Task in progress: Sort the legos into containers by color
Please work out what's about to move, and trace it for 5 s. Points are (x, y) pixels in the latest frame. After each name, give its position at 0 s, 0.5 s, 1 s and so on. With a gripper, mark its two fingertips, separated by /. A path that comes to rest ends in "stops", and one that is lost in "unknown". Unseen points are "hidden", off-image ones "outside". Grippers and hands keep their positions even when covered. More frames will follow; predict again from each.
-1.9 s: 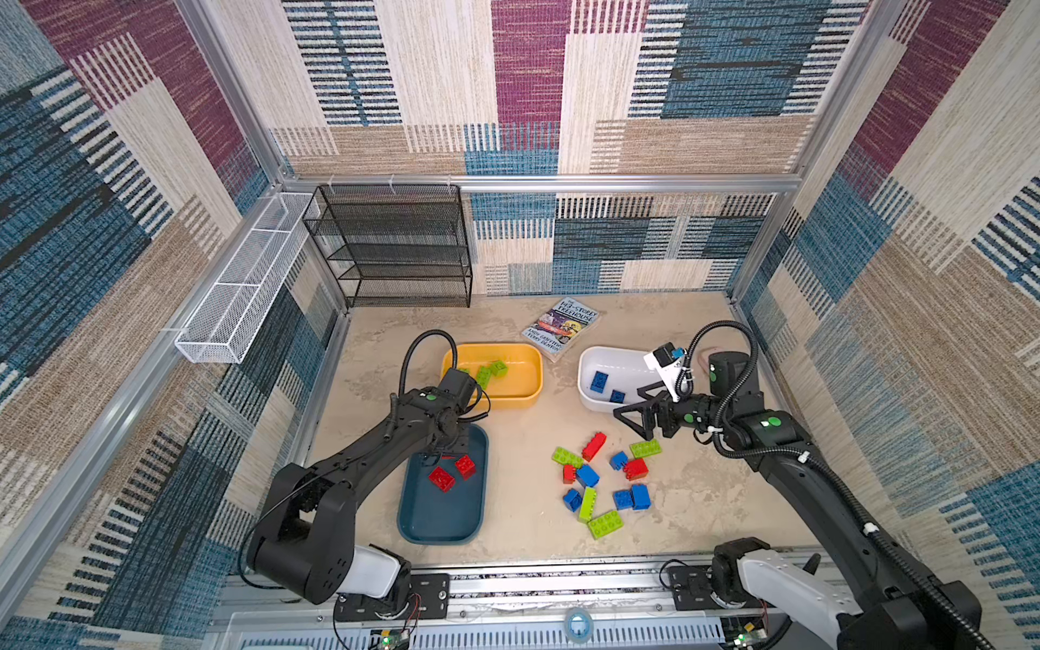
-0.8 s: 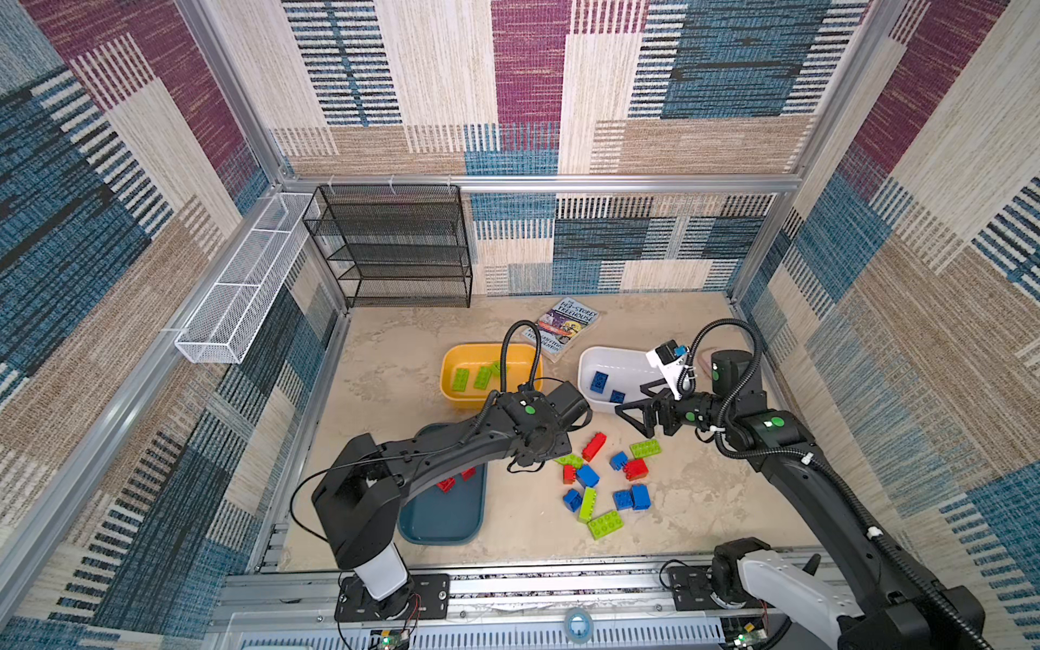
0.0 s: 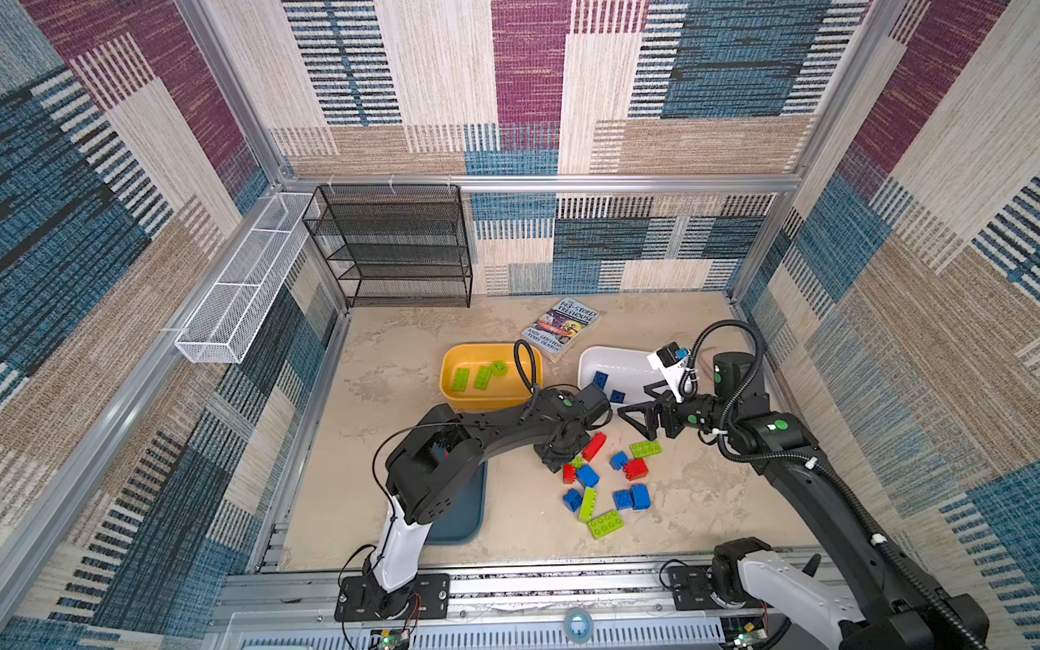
lime green lego brick: (569, 458) (568, 462) (556, 463) (531, 460) (523, 465) (508, 416) (505, 385) (505, 385) hidden hidden (505, 387)
robot's left gripper: (555, 463)/(573, 447) (555, 468)/(569, 457) (553, 465)/(562, 458) (520, 453)/(530, 448) (517, 458)/(526, 455) (508, 417)/(520, 414) (496, 366)/(507, 364) (493, 378)/(514, 375) (498, 407)/(524, 407) (540, 468)/(566, 475) (550, 478)/(573, 485)

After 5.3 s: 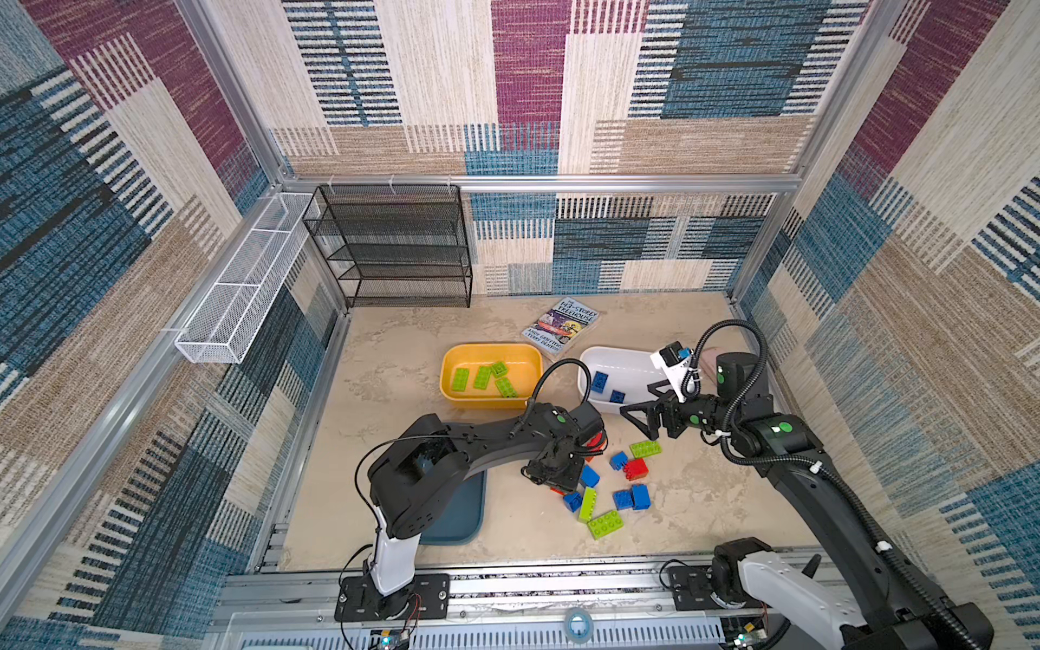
small red lego brick: (559, 484) hidden hidden (429, 458) stops
long red lego brick: (593, 445) (593, 445) (593, 445) (593, 445) (593, 445) (593, 445) (593, 445) (593, 445) (593, 447) (564, 449) (491, 474)
robot's left gripper: (549, 481)/(569, 488) (548, 472)/(561, 477) (461, 435)/(475, 436) (425, 449)/(440, 446) (427, 434)/(457, 427) (472, 425)/(505, 419) (478, 416)/(503, 411) (481, 418)/(503, 412) (481, 420)/(503, 414) (471, 421)/(495, 412) (450, 415)/(477, 400)
robot's right gripper: (621, 410)/(648, 389) (621, 410)/(648, 389) (620, 409)/(646, 389) (618, 409)/(643, 389) (616, 409)/(640, 388) (601, 418)/(627, 407) (582, 435)/(618, 449) (580, 436)/(608, 451) (584, 441)/(598, 447) (562, 428)/(572, 430) (470, 476)/(478, 472)

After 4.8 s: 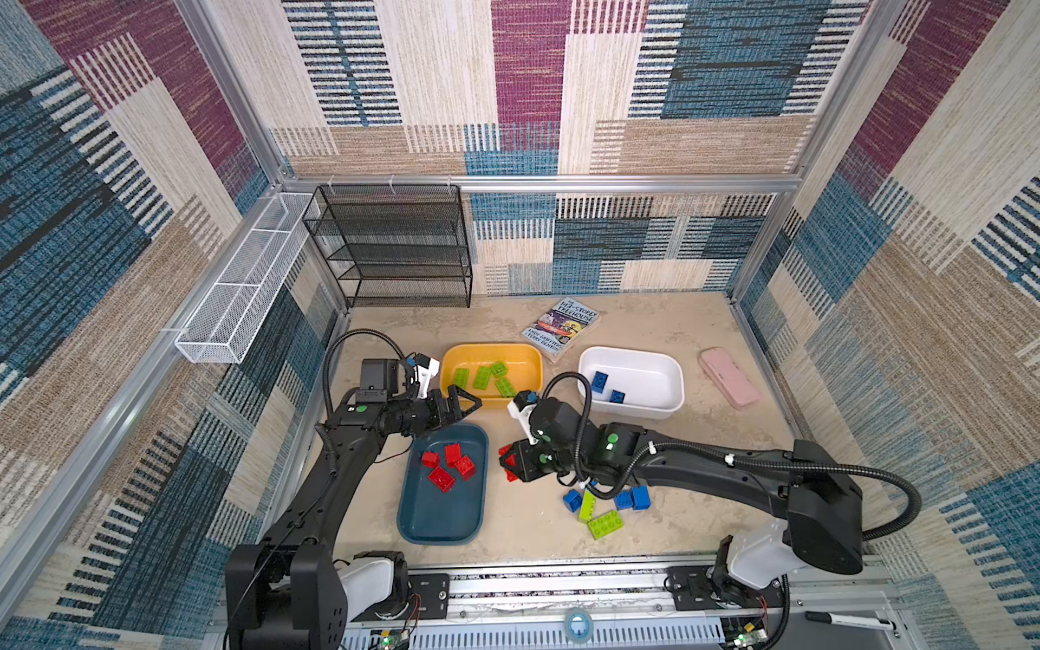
long red lego brick: (509, 463) (457, 496) (441, 507) stops
robot's right gripper: (501, 462)/(510, 459) (445, 486)/(459, 479) (470, 473)/(497, 459) (557, 468)/(596, 457) (572, 476)/(597, 462) (576, 453)/(589, 447) (597, 369)/(611, 366) (593, 363)/(621, 355) (562, 462)/(595, 446) (562, 496)/(585, 476) (565, 503)/(579, 487)

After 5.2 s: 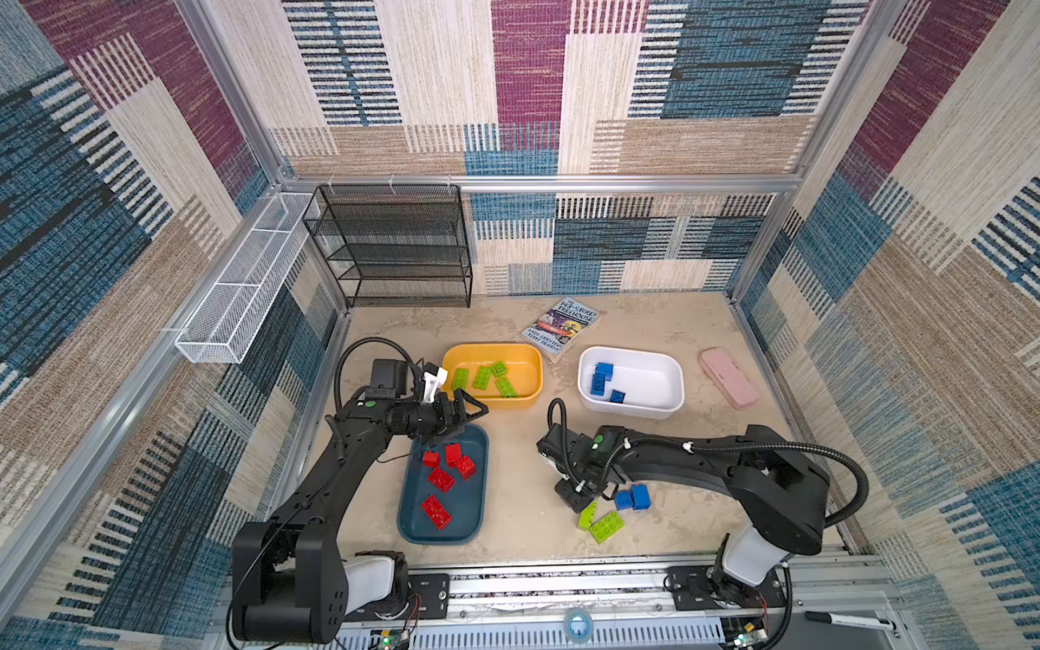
lime green lego brick: (587, 512) (587, 512) (587, 512) (587, 512) (587, 512) (587, 512) (580, 510) (565, 456) (543, 403) (520, 372) (526, 372)
robot's right gripper: (569, 500)/(580, 489) (588, 402)/(601, 396) (607, 376)/(623, 370) (579, 385)/(615, 377) (572, 479)/(611, 483) (570, 503)/(597, 508) (571, 511)/(588, 513) (559, 468)/(570, 468) (517, 363)/(527, 362) (508, 364)/(525, 361) (535, 378)/(567, 375)

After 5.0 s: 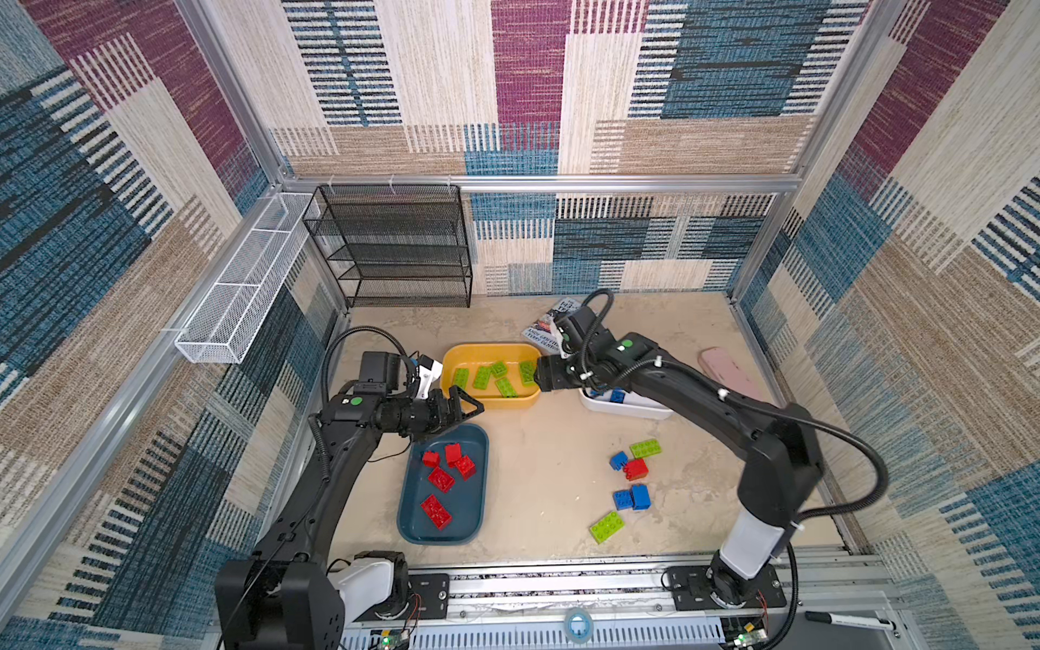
lime green lego brick: (606, 526) (606, 526) (606, 526) (597, 510) (585, 490) hidden hidden (510, 369) stops
robot's right gripper: (535, 378)/(567, 375) (581, 472)/(624, 483) (590, 513)/(624, 539) (594, 523)/(615, 540) (582, 495)/(596, 505) (522, 398)/(536, 401) (502, 368)/(518, 368) (514, 362)/(544, 360) (585, 429)/(622, 430) (592, 459)/(624, 472) (599, 450)/(625, 461)

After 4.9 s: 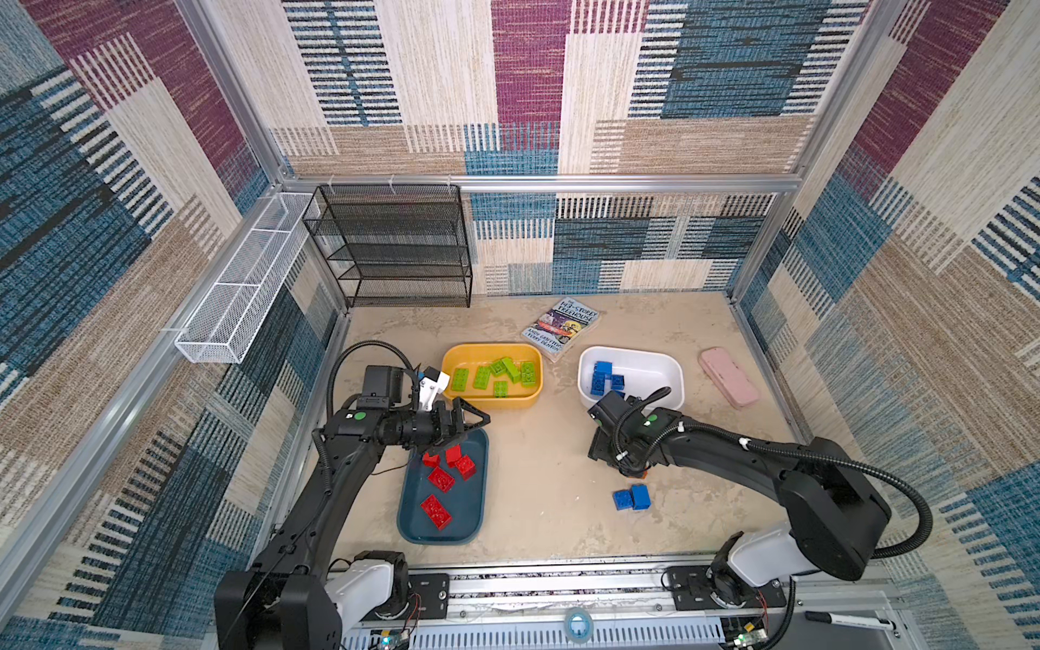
square red lego brick: (639, 468) (639, 468) (639, 468) (639, 468) (639, 468) (639, 468) (637, 468) (636, 468) hidden (507, 452) hidden
robot's left gripper: (466, 436)/(489, 420) (465, 436)/(488, 420) (465, 431)/(488, 415) (465, 428)/(488, 413) (465, 429)/(488, 414) (466, 432)/(489, 416) (466, 434)/(489, 418) (466, 435)/(489, 418) (466, 435)/(489, 419) (447, 422)/(473, 404) (433, 427)/(458, 407)
robot's right gripper: (595, 450)/(623, 462) (608, 445)/(618, 449) (621, 377)/(632, 380) (620, 365)/(632, 367) (624, 364)/(647, 365) (617, 430)/(653, 436) (620, 466)/(657, 475) (620, 462)/(647, 467) (625, 459)/(644, 461) (524, 436)/(542, 431) (454, 504)/(469, 489)

